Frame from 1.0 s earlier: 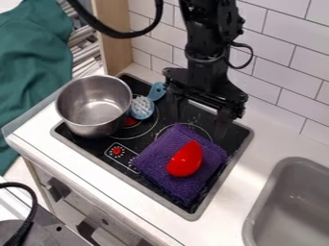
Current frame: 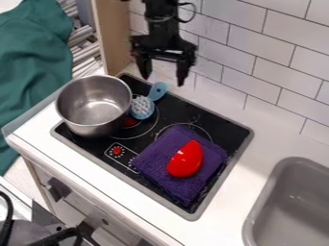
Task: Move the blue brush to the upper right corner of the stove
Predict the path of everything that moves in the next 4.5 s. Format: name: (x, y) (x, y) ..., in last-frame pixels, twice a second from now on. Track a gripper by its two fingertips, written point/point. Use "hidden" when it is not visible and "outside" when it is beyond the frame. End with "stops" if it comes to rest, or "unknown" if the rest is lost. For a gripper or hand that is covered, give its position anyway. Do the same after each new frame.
blue brush: (147, 102) (147, 102) (147, 102) (147, 102) (148, 103) (159, 100) (203, 99) (219, 116) (232, 127) (248, 134)
black robot gripper: (145, 79)/(180, 86) (141, 76)/(172, 85) (138, 86)/(166, 95) (144, 87)/(167, 96) (152, 88)/(168, 94) (163, 83)/(181, 90) (208, 81)/(227, 90) (223, 96)/(243, 105) (230, 101)/(255, 111) (224, 102)/(259, 116)

